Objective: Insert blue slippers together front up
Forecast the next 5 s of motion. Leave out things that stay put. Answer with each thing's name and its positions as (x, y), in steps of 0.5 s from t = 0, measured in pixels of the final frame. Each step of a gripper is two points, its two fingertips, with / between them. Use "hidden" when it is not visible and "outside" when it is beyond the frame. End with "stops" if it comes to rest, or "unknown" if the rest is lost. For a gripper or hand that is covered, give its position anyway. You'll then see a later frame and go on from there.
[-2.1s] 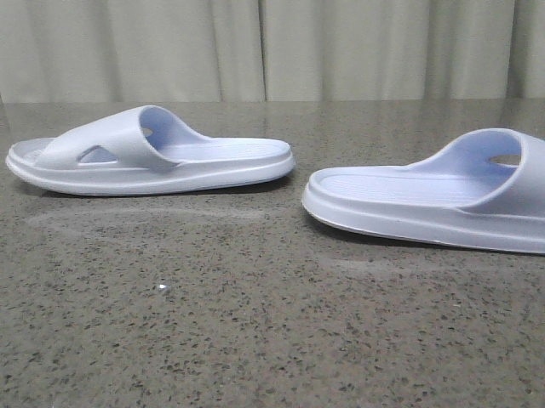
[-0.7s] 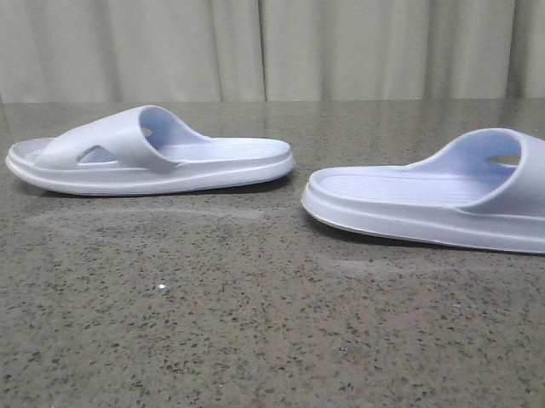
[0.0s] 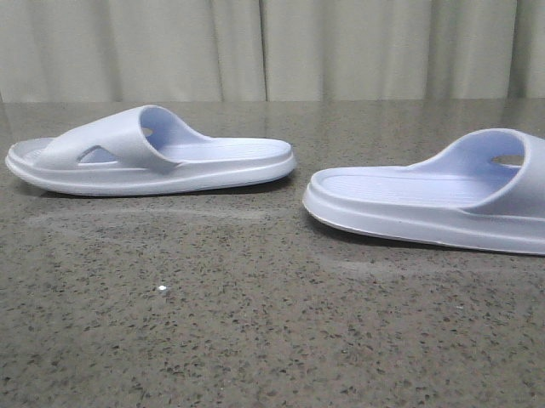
pale blue slipper: (151, 157) (151, 157) (151, 157) (151, 157) (151, 157) (151, 157) (151, 157) (152, 157) (109, 127) (98, 113) (109, 100)
pale blue slipper: (467, 199) (467, 199) (467, 199) (464, 199) (451, 197) (448, 196) (448, 196) (448, 196) (451, 155) (410, 65) (365, 49)
left gripper: outside outside outside outside outside (4, 82)/(0, 140) (54, 133)/(20, 174) (53, 143)/(26, 165) outside outside outside

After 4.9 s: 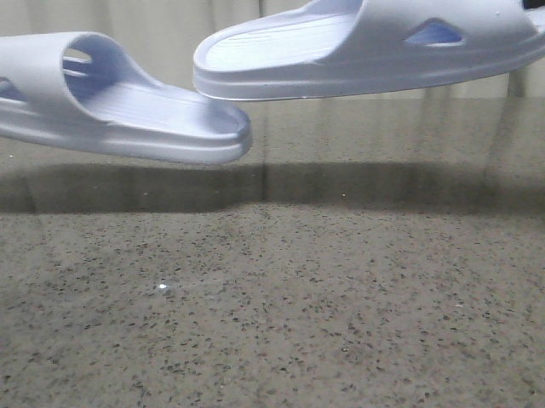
pale blue slipper: (100, 104) (143, 83) (133, 113) (128, 108) (145, 114) (189, 153) (189, 162) stops
pale blue slipper: (375, 46) (329, 64) (255, 85) (231, 92) (259, 102) (299, 125) (288, 122) stops
left gripper: outside (15, 34)/(2, 70) (30, 37)/(10, 68) (25, 37)/(8, 67) (33, 47)/(14, 76) (86, 103)/(53, 123) (92, 101)/(54, 129) outside outside outside outside
right gripper: (525, 4)/(542, 31) (461, 55)/(484, 75) (361, 68)/(383, 82) (334, 76)/(354, 90) (389, 39)/(398, 64) (442, 26)/(451, 51) (444, 32)/(452, 56) outside outside outside outside

